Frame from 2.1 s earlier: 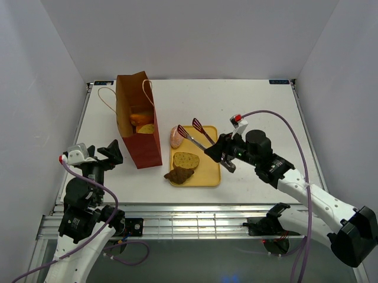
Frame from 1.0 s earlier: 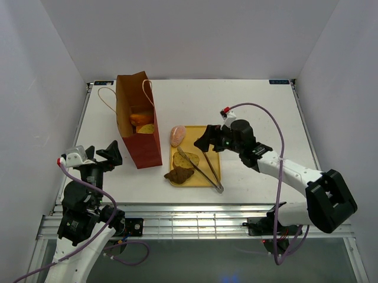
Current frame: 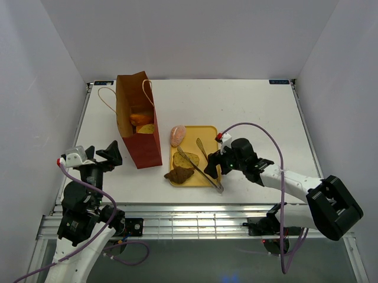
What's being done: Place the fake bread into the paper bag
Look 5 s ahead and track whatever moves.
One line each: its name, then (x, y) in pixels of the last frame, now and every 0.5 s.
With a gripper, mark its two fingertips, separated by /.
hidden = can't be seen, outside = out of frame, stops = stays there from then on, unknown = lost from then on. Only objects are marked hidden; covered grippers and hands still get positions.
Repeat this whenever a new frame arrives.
metal tongs: (203, 167) (203, 167) (203, 167) (203, 167) (203, 167) (203, 166) (204, 164) (203, 159) (203, 170) (204, 179) (203, 180)
robot's right gripper: (204, 170)/(217, 162) (201, 176)/(213, 168) (196, 176)/(209, 167) (199, 172)/(210, 165) (198, 174)/(211, 165) (200, 176)/(210, 169) (206, 173)/(212, 169) (206, 167)/(212, 162) (205, 178)/(210, 173) (208, 187)/(213, 180) (205, 188)/(210, 182)

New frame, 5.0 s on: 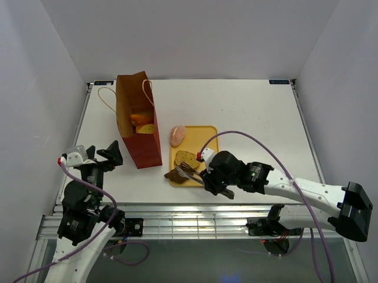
metal tongs: (203, 180) (200, 179) (201, 177) (203, 173) (200, 163) (199, 162) (197, 171) (187, 179) (180, 182) (173, 180) (173, 180)
dark brown croissant: (179, 175) (177, 176) (178, 177) (177, 171) (166, 173) (157, 176) (150, 179) stops
robot's right gripper: (205, 188)/(210, 182) (203, 186)/(207, 182) (204, 184)/(207, 181) (205, 179)/(207, 177) (203, 172)/(205, 170) (201, 164)/(202, 162) (200, 181)/(204, 176) (190, 188)/(195, 181) (183, 189)/(188, 182) (176, 186)/(180, 179) (177, 187)/(180, 179)

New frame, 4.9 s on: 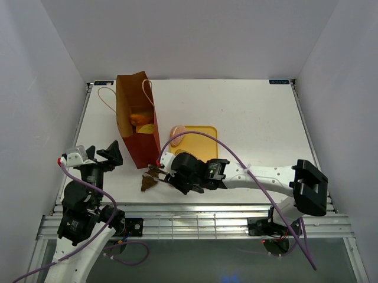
metal tongs: (172, 180) (174, 179) (174, 179) (175, 176) (173, 179) (170, 181) (171, 181) (172, 180) (173, 180) (180, 183) (183, 185)
robot's right gripper: (176, 187)/(180, 179) (177, 184)/(179, 180) (178, 184)/(180, 182) (178, 182)/(181, 177) (175, 186)/(179, 179) (173, 188)/(176, 180) (173, 188)/(177, 180) (173, 186)/(175, 182) (175, 186)/(177, 183) (183, 187)/(184, 184) (186, 190)/(188, 185)

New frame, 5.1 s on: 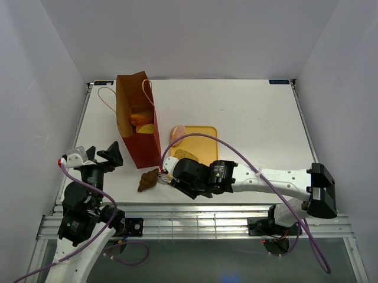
metal tongs: (184, 185) (185, 180) (180, 178) (179, 182) (178, 185) (176, 185) (171, 182) (170, 183) (171, 182) (174, 177) (177, 164)
dark brown croissant: (148, 180) (148, 180) (148, 180) (148, 180) (148, 180) (148, 180) (147, 180) (147, 180) (148, 179) (148, 177) (145, 159)
robot's right gripper: (185, 191)/(188, 185) (188, 188)/(193, 183) (183, 186)/(189, 181) (182, 189)/(189, 184) (182, 193)/(190, 189) (179, 194)/(187, 190) (174, 191)/(182, 187) (174, 191)/(179, 187) (176, 190)/(181, 186) (179, 184)/(183, 180) (184, 173)/(188, 167)

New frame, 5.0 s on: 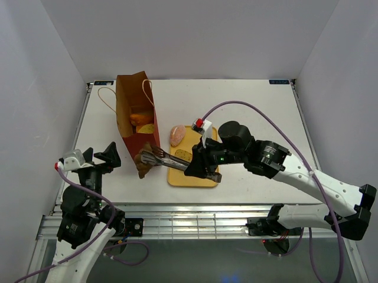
metal tongs: (177, 164) (167, 123) (165, 113) (161, 110) (174, 113) (205, 126) (236, 142) (242, 152) (239, 153) stops
dark brown croissant: (145, 160) (134, 114) (137, 108) (139, 122) stops
robot's right gripper: (184, 173)/(188, 167) (175, 134)/(180, 129) (169, 122)/(175, 117) (168, 120)/(175, 113) (175, 122)/(181, 116) (216, 141)/(225, 136) (241, 155)/(253, 154) (238, 153)/(251, 153) (235, 152)/(249, 152) (236, 128)/(254, 129) (248, 132)/(267, 135)

